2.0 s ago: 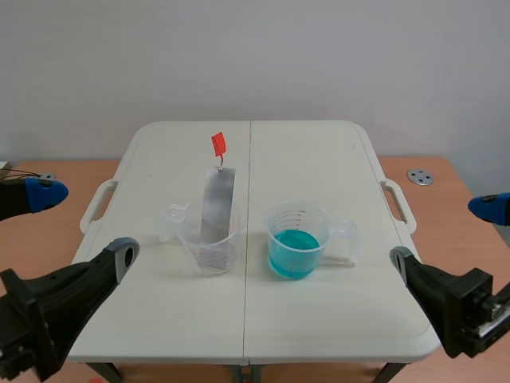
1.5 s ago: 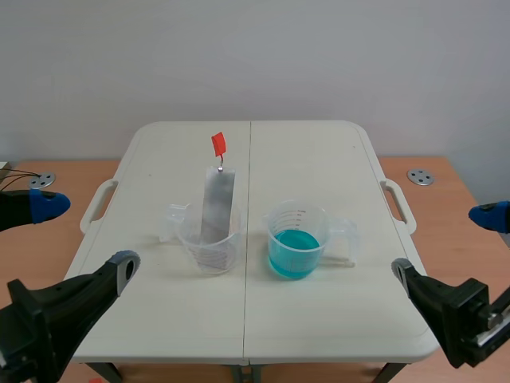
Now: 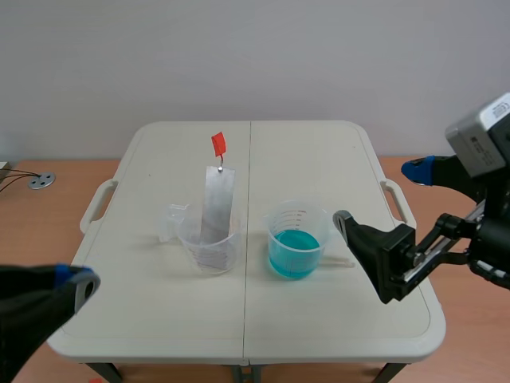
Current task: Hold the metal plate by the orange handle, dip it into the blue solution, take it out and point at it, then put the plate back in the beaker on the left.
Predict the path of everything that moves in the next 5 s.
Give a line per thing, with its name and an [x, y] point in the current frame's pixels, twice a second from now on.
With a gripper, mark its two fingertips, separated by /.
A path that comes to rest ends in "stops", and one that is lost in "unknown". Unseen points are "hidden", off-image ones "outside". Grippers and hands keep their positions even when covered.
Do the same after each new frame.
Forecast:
metal plate with orange handle: [216, 209] [216, 209] [216, 209] [216, 209] [216, 209] [216, 209] [216, 209] [214, 209] [208, 206] [201, 199] [199, 196]
robot's left gripper: [91, 277]/[91, 277] outside outside outside outside outside outside stops
robot's right gripper: [349, 214]/[413, 173] [323, 180]/[385, 150] [282, 166]/[340, 149] [250, 141]/[303, 135] [212, 133]/[264, 133] [186, 138]/[237, 142] [171, 142]/[220, 145] [184, 143]/[210, 144] [194, 143]/[195, 143] [180, 138]/[181, 138] [176, 139]/[177, 139]

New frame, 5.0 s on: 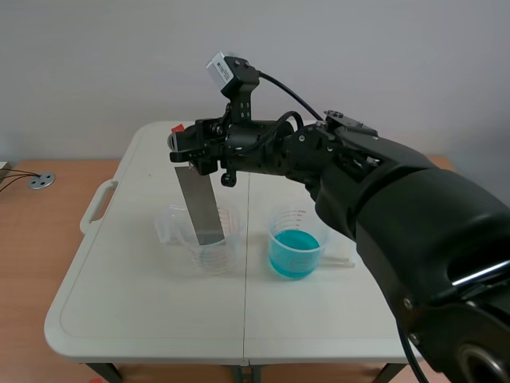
metal plate with orange handle: [199, 196] [202, 180] [205, 144] [244, 123] [297, 121] [314, 125] [311, 131] stops
robot's left gripper: outside outside outside outside outside outside [148, 236]/[148, 236] [248, 216]/[248, 216] [268, 205]/[268, 205] [266, 197]/[266, 197] [213, 191]/[213, 191]
robot's right gripper: [176, 139]/[177, 139] [179, 121]/[180, 121] [171, 71]/[172, 70] [230, 31]/[231, 30] [296, 37]/[297, 36] [304, 44]/[305, 44] [303, 48]/[304, 47] stops

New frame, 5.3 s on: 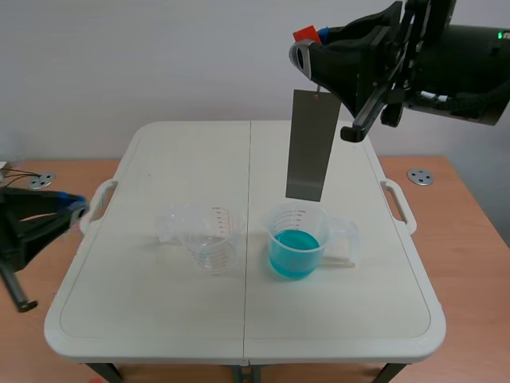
metal plate with orange handle: [311, 132] [306, 160] [302, 187] [300, 214] [300, 219] [300, 219] [300, 220] [300, 221] [300, 219] [299, 212] [295, 193]
robot's left gripper: [91, 203]/[91, 203] outside outside outside outside outside outside stops
robot's right gripper: [303, 49]/[304, 48] [295, 89]/[295, 89] [299, 123]/[300, 122] [295, 159]/[296, 159] [293, 162]/[294, 161] [293, 162]/[294, 161] [293, 163]/[293, 163] [292, 166]/[293, 165] [292, 166]/[293, 165] [295, 156]/[295, 156] [290, 134]/[291, 133]

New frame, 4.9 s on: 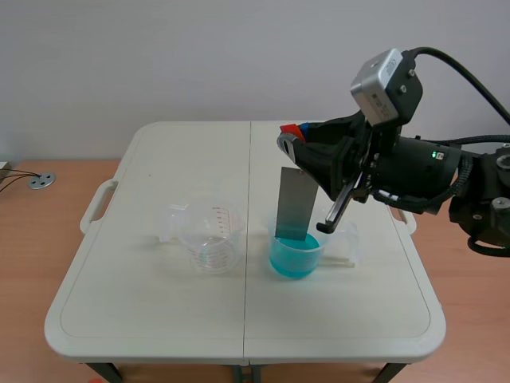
metal plate with orange handle: [295, 196] [297, 176] [298, 149] [301, 134] [306, 130] [305, 133] stops
robot's left gripper: outside outside outside outside outside [135, 210]/[135, 210] [204, 195]/[204, 195] [230, 198]/[230, 198] [251, 203]/[251, 203] [235, 188]/[235, 188] [15, 212]/[15, 212]
robot's right gripper: [289, 137]/[290, 136] [297, 105]/[298, 104] [296, 69]/[297, 69] [288, 51]/[289, 50] [300, 43]/[301, 43] [299, 48]/[300, 47] stops

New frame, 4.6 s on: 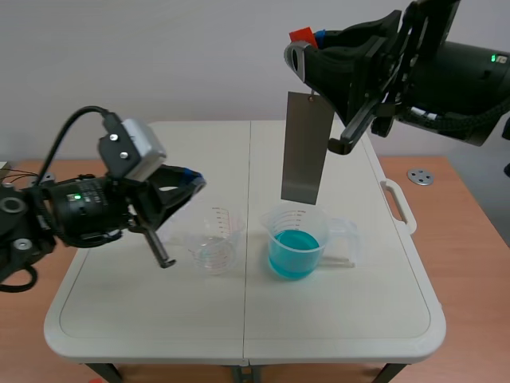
metal plate with orange handle: [305, 136] [305, 134] [284, 128] [235, 126] [186, 131] [177, 143] [179, 154] [187, 179] [195, 204] [203, 219] [207, 220]
robot's left gripper: [201, 182]/[201, 182] outside outside outside outside outside outside outside outside stops
robot's right gripper: [299, 49]/[300, 49] [299, 48]/[300, 47] [279, 37]/[280, 37] [209, 32]/[210, 31] [152, 42]/[153, 41] [138, 63]/[139, 62] [141, 71]/[142, 70] [157, 110]/[158, 109] [173, 149]/[174, 148] [185, 159]/[186, 159] [188, 162]/[190, 161]

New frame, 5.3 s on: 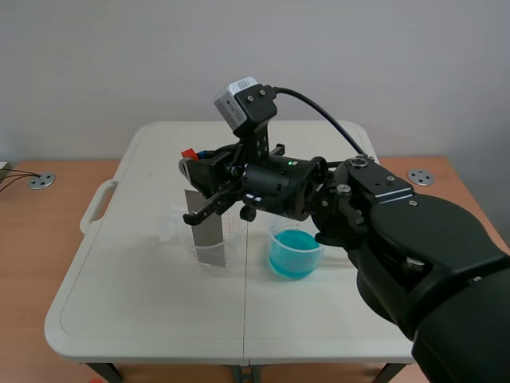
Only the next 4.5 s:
metal plate with orange handle: [206, 222] [210, 216] [213, 211] stops
robot's left gripper: outside outside outside outside outside outside/[24, 278] [12, 210]/[96, 263] [52, 231]/[132, 284] [53, 234]/[133, 288] unknown
robot's right gripper: [189, 163]/[190, 163] [197, 163]/[214, 154] [209, 151]/[255, 130] [278, 151]/[336, 125] [334, 195]/[401, 161] [349, 215]/[414, 180] [349, 220]/[413, 185] [342, 211]/[408, 172] [340, 231]/[407, 190] unknown

